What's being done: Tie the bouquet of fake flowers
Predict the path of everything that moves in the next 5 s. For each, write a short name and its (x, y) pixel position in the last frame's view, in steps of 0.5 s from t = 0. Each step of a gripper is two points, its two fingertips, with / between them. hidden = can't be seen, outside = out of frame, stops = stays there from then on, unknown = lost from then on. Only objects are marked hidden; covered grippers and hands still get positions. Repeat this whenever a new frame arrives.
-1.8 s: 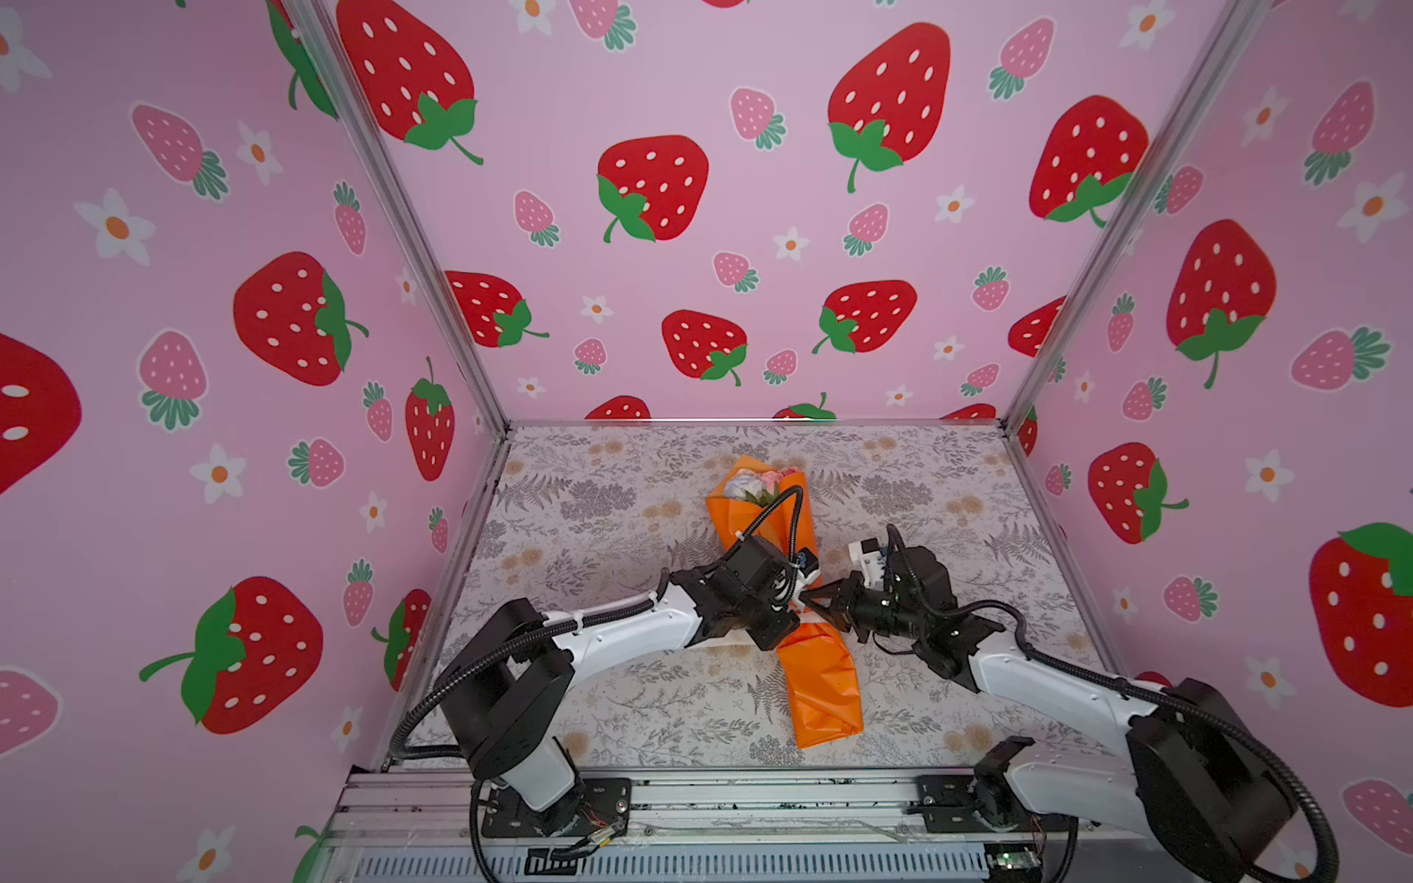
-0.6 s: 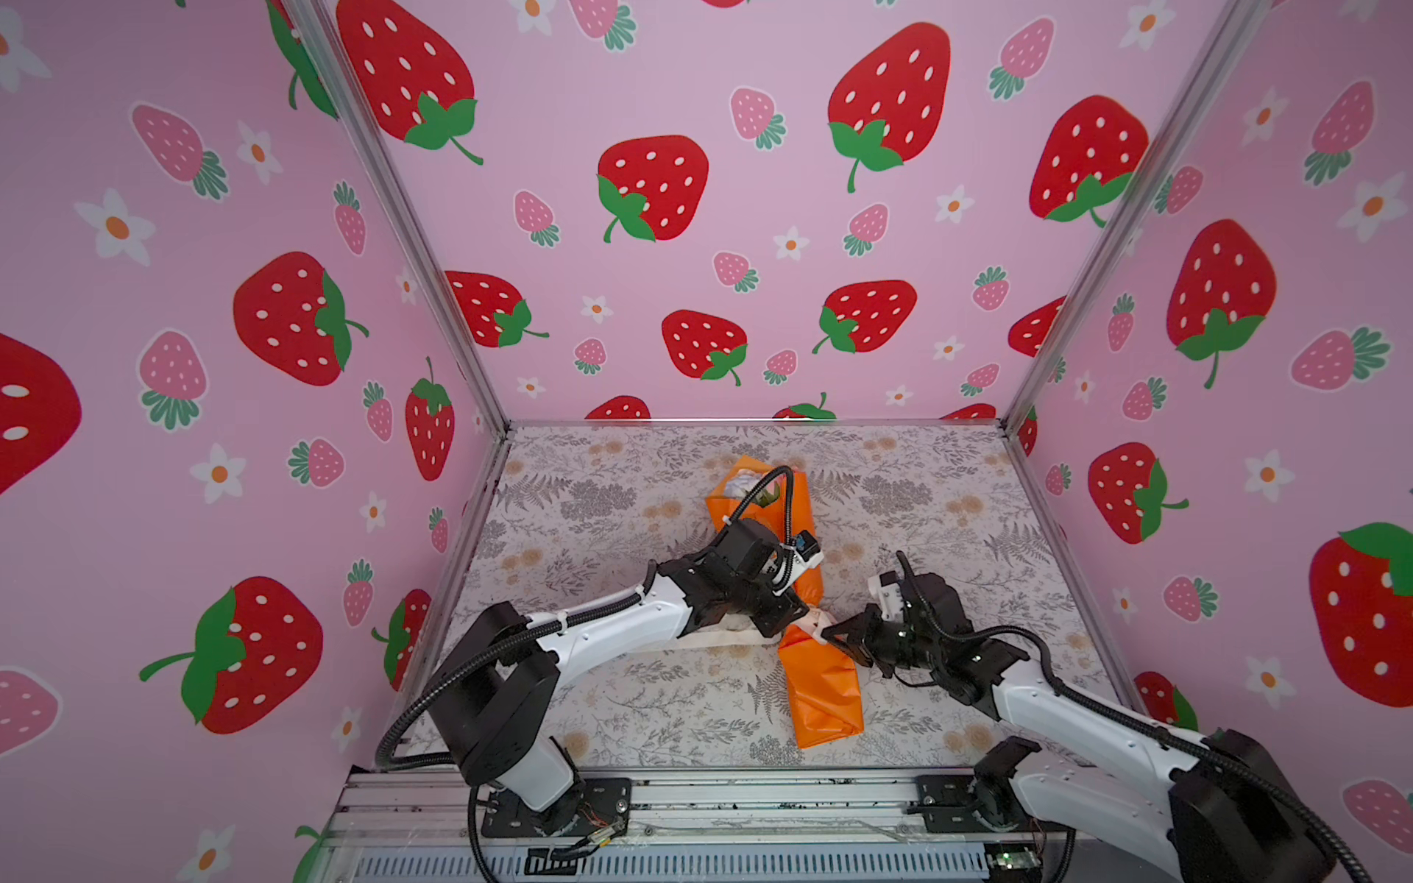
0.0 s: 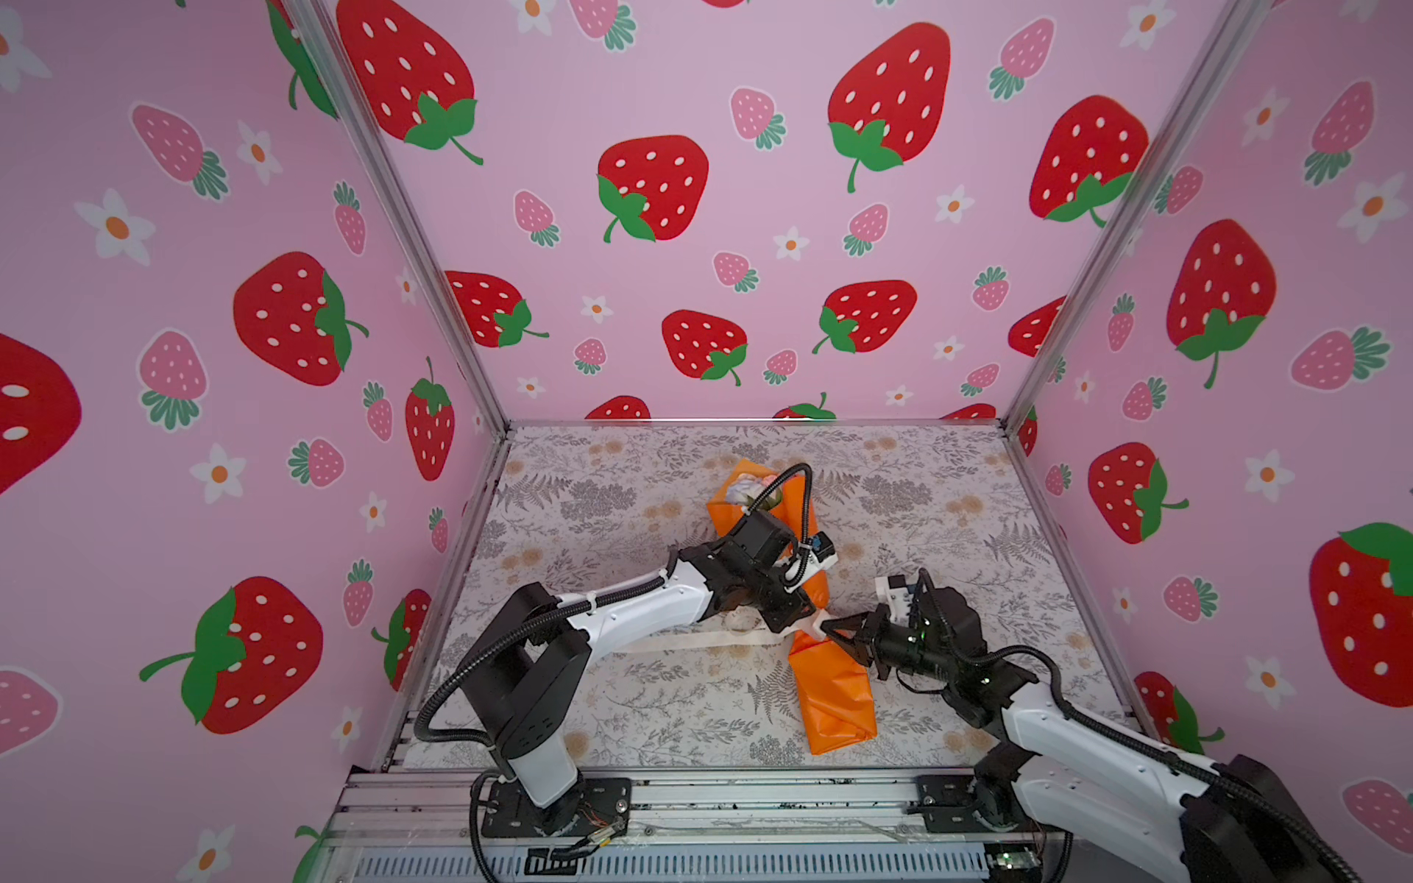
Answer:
robot's left gripper: (805, 597)/(814, 611) (810, 606)/(817, 619) (817, 618)/(825, 632) (817, 618)/(826, 634) (816, 625)/(822, 637) (819, 622)/(820, 624) (816, 619)/(821, 628) (821, 615)/(830, 633) (820, 618)/(829, 637) (824, 624)/(826, 629) (822, 625)/(822, 626)

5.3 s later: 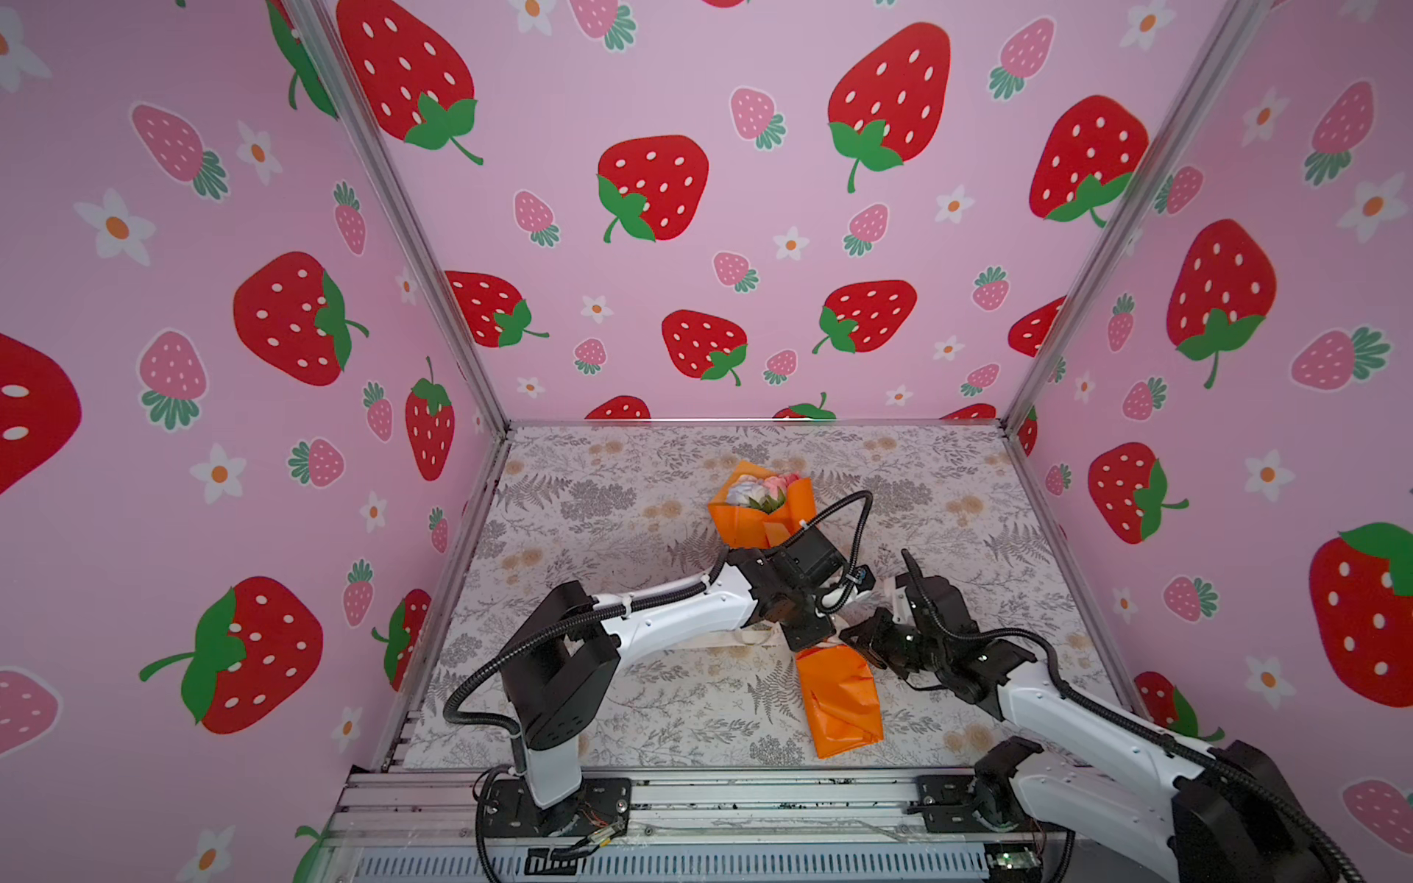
cream ribbon: (751, 636) (751, 635) (755, 631) (755, 631) (755, 631) (755, 631) (755, 631) (757, 630) (773, 622) stops
robot's left gripper: (821, 622)/(821, 622) (821, 598)/(821, 598) (822, 594)/(822, 594) (825, 595)/(825, 595) (825, 596)/(825, 596) (826, 597)/(826, 597) (827, 595)/(827, 595) (811, 586)/(825, 599) (743, 628)/(764, 635) (752, 647)/(768, 648) (758, 645)/(758, 645)
robot's right gripper: (842, 635)/(842, 635) (840, 623)/(841, 625) (845, 598)/(857, 608) (838, 592)/(849, 601) (835, 605)/(848, 593) (825, 608)/(838, 592) (817, 602)/(825, 591) (827, 587)/(827, 587) (832, 586)/(832, 586) (834, 587)/(834, 587) (842, 581)/(843, 581)

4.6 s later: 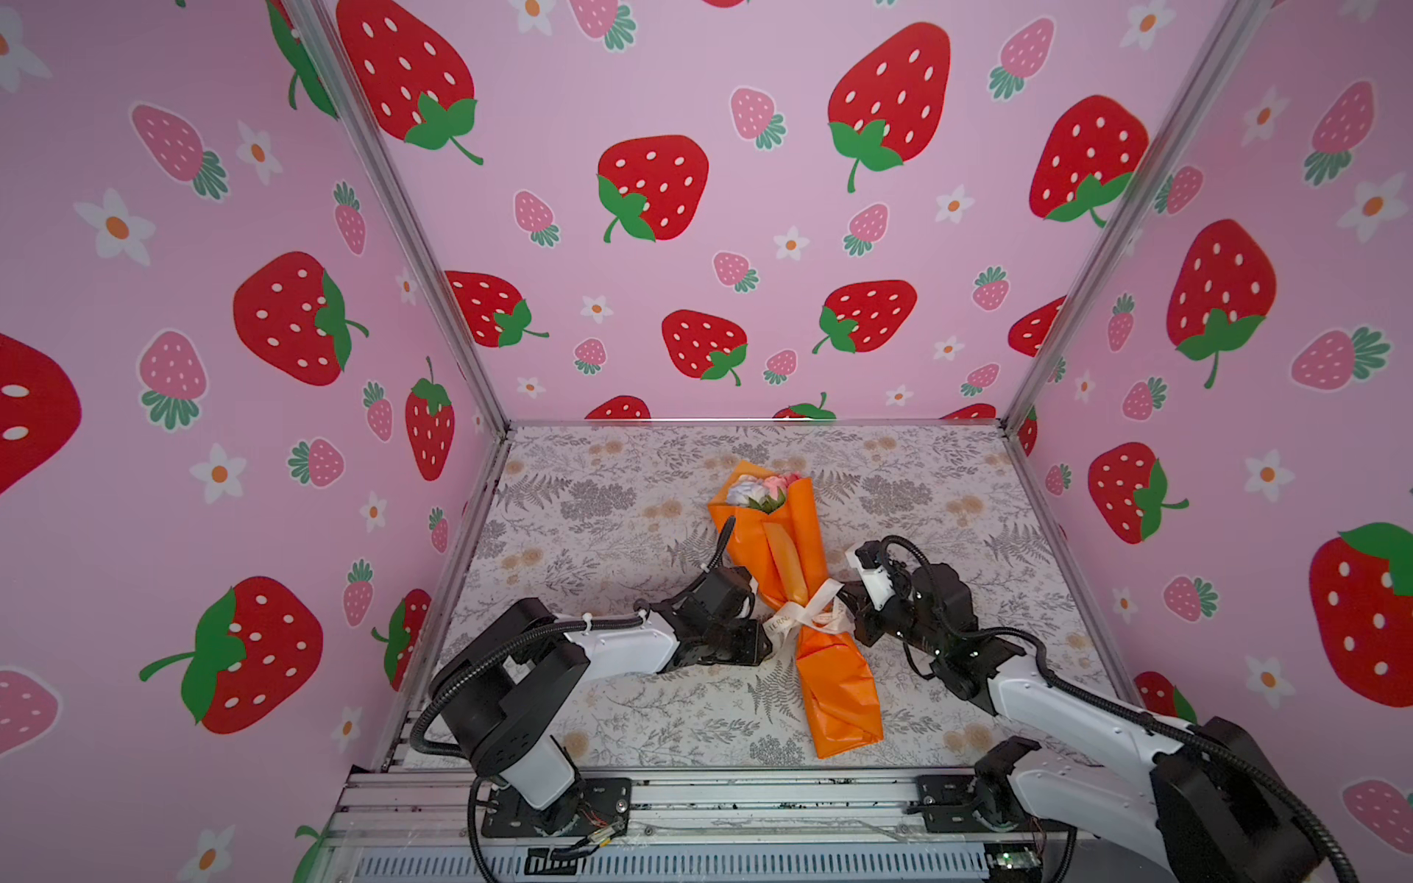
robot's left gripper: (758, 647)/(771, 647) (756, 646)/(756, 646) (757, 645)/(757, 645) (736, 658)/(736, 658) (726, 659)/(727, 659) (734, 659)/(734, 660) stops
robot's right gripper: (834, 587)/(834, 587) (848, 578)/(848, 578) (861, 588)/(862, 588) (878, 595)/(879, 595) (867, 602)/(879, 604) (848, 597)/(868, 599) (820, 648)/(827, 648) (836, 658)/(836, 658) (834, 702)/(835, 702) (835, 706)/(852, 698) (850, 619)/(869, 613)

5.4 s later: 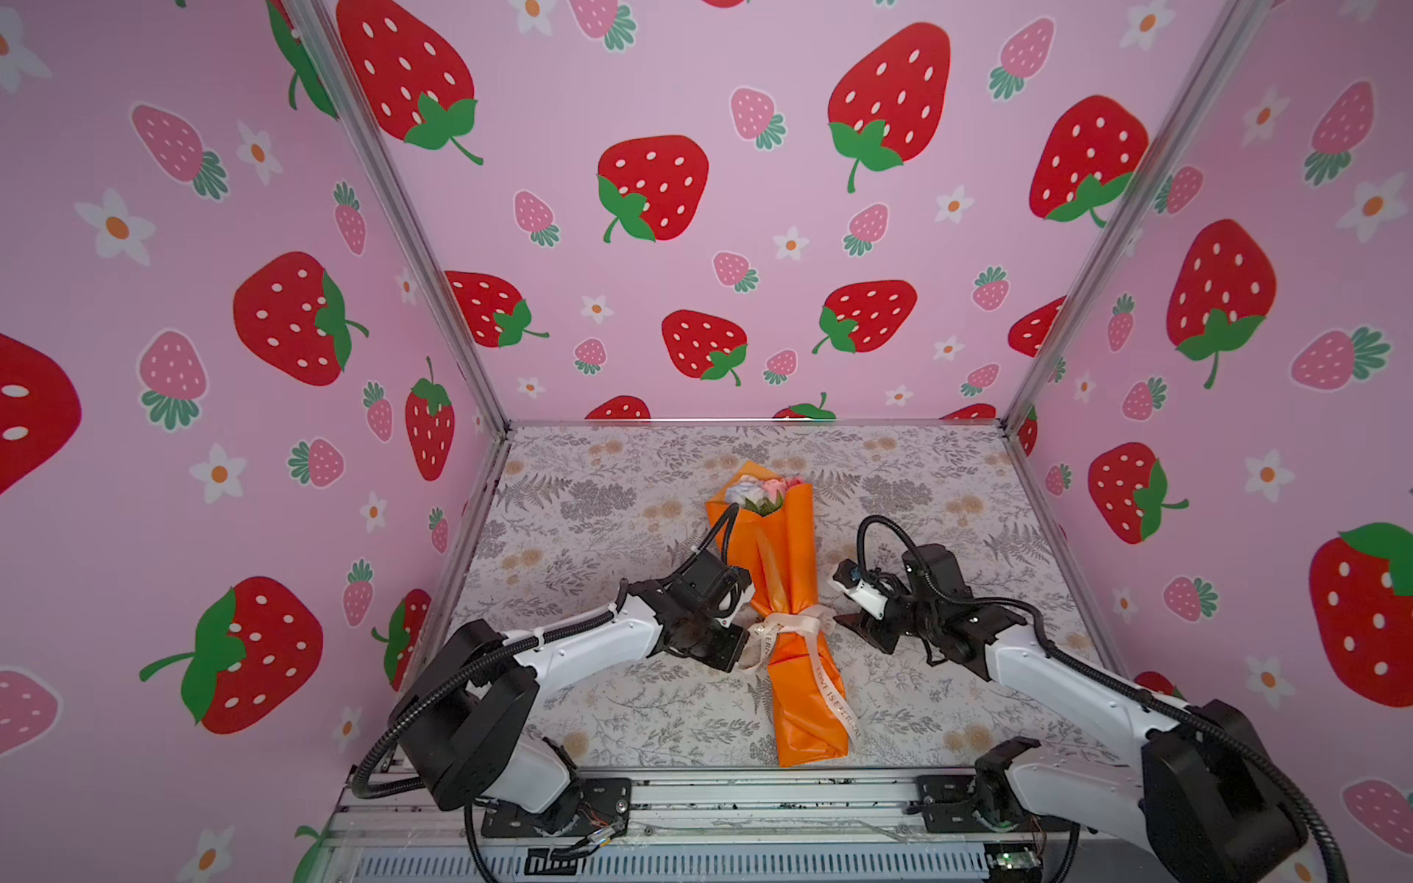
robot's right gripper: (835, 618)/(846, 597) (826, 625)/(830, 603) (819, 625)/(821, 610) (818, 617)/(821, 603) (824, 594)/(824, 594) (846, 588)/(846, 588) (869, 600)/(869, 600) (885, 603)/(885, 603) (830, 604)/(848, 596) (779, 659)/(795, 645) (793, 664)/(793, 664)

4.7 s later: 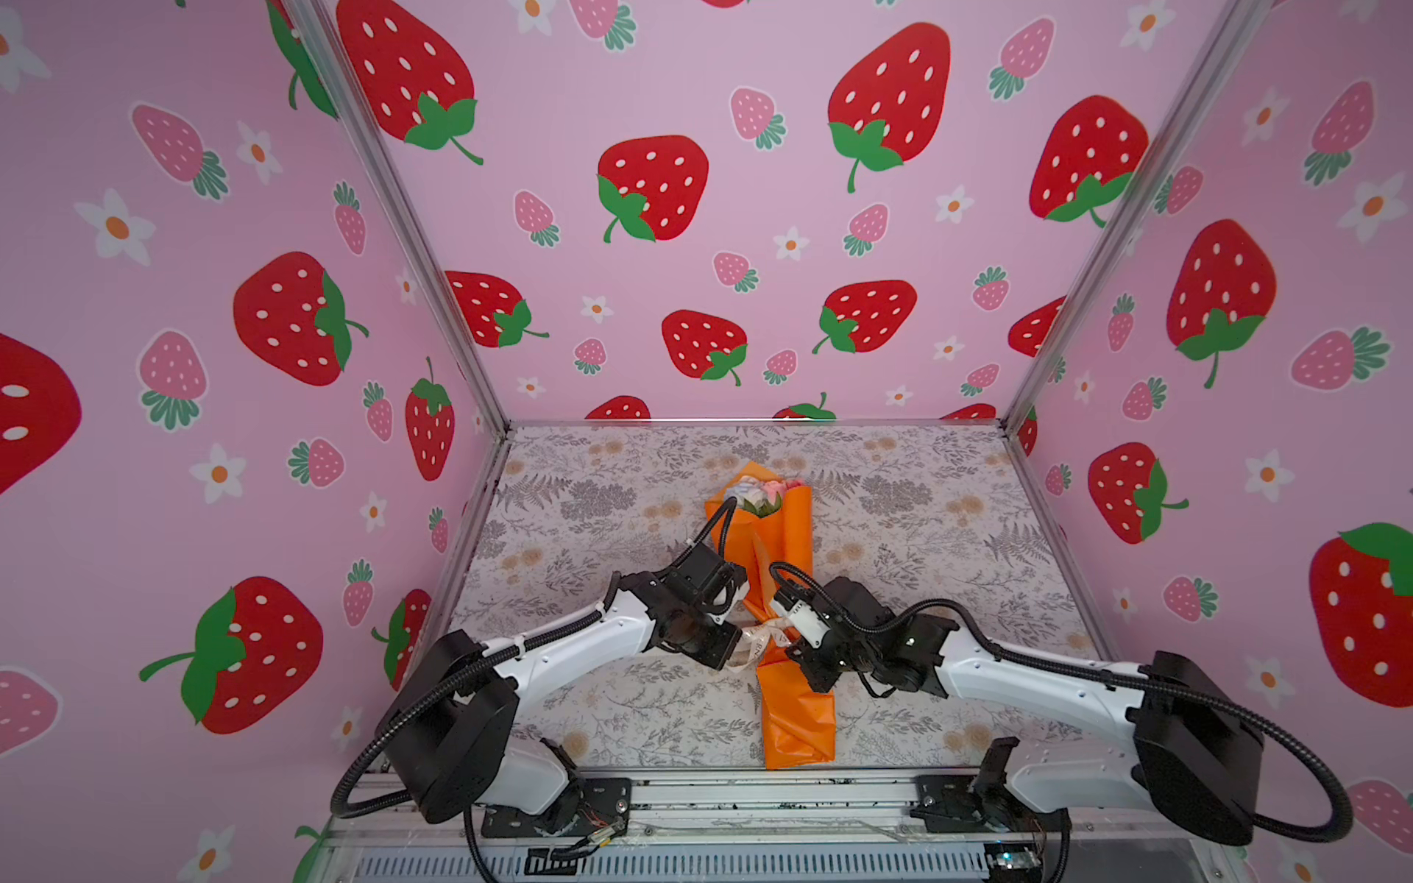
robot's left gripper: (728, 650)/(728, 650) (726, 645)/(726, 645) (726, 644)/(727, 644) (727, 645)/(727, 645) (728, 646)/(728, 646) (728, 645)/(728, 646) (717, 653)/(717, 653) (713, 652)/(713, 652) (709, 632)/(709, 632) (707, 601)/(707, 601) (703, 600)/(703, 600)
robot's right gripper: (787, 653)/(788, 653) (796, 697)/(796, 696) (820, 638)/(835, 625) (826, 615)/(835, 595) (806, 618)/(808, 597) (812, 604)/(812, 604) (829, 599)/(829, 599) (844, 589)/(844, 589) (860, 589)/(860, 588) stops

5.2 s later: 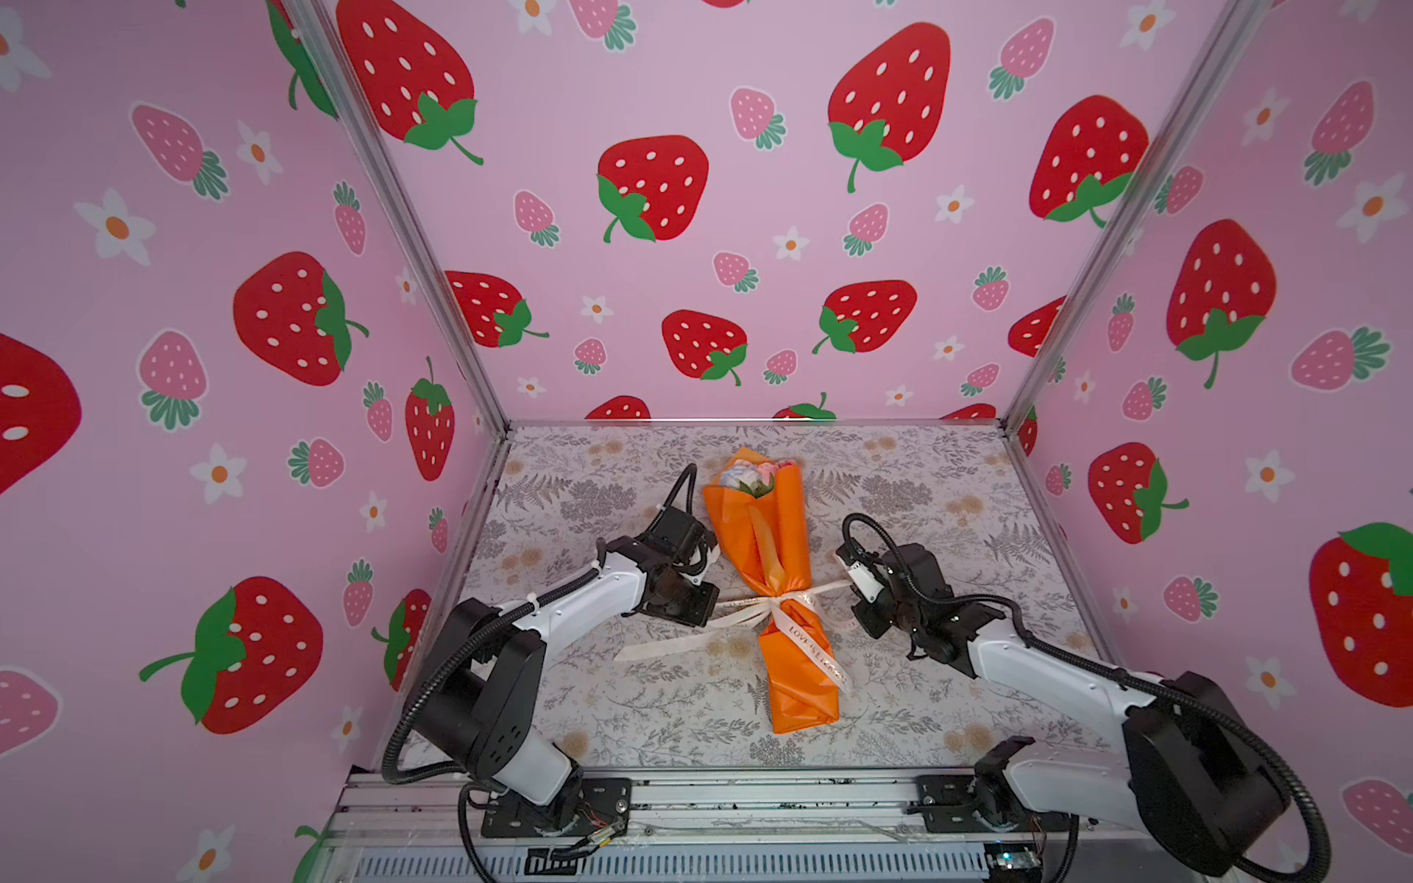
robot's left gripper: (706, 615)/(708, 615) (697, 628)/(719, 624) (709, 625)/(728, 619) (720, 631)/(721, 631) (710, 612)/(710, 612) (695, 601)/(695, 601) (679, 597)/(695, 612) (620, 572)/(661, 576) (664, 608)/(691, 594) (723, 594)/(742, 582) (756, 573)/(768, 565)
robot's right gripper: (855, 586)/(855, 586) (849, 587)/(850, 587) (849, 588)/(849, 588) (852, 590)/(853, 590) (858, 587)/(858, 587) (849, 585)/(850, 585) (854, 585)/(873, 572) (913, 529)/(960, 528) (874, 568)/(908, 573) (828, 589)/(847, 598) (835, 562)/(856, 572)

